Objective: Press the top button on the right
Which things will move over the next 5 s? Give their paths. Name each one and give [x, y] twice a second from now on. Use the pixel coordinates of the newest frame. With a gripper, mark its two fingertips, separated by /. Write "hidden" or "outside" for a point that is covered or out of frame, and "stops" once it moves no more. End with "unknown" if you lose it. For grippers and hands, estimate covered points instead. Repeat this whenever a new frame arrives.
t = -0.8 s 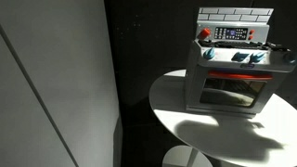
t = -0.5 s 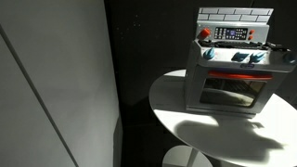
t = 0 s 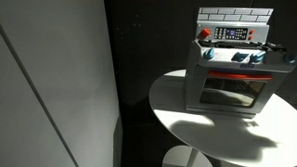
black robot gripper: outside outside [293, 26]/[295, 29] [281, 27]/[295, 30] [270, 29]/[295, 32] [262, 31]/[287, 32] [255, 30]/[280, 31] [253, 29]/[280, 28] [251, 28]/[277, 29] [252, 28]/[279, 28] [256, 28]/[282, 28]

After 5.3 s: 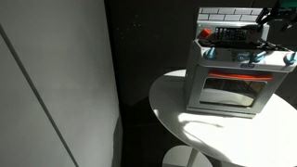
black robot gripper: [258, 31]/[283, 31] [259, 32]/[283, 32] [257, 32]/[281, 32] [257, 32]/[281, 32] [256, 33]/[281, 32] [255, 33]/[281, 33] [254, 33]/[277, 33] [253, 32]/[277, 33] [269, 32]/[284, 34] [291, 32]/[295, 35] outside

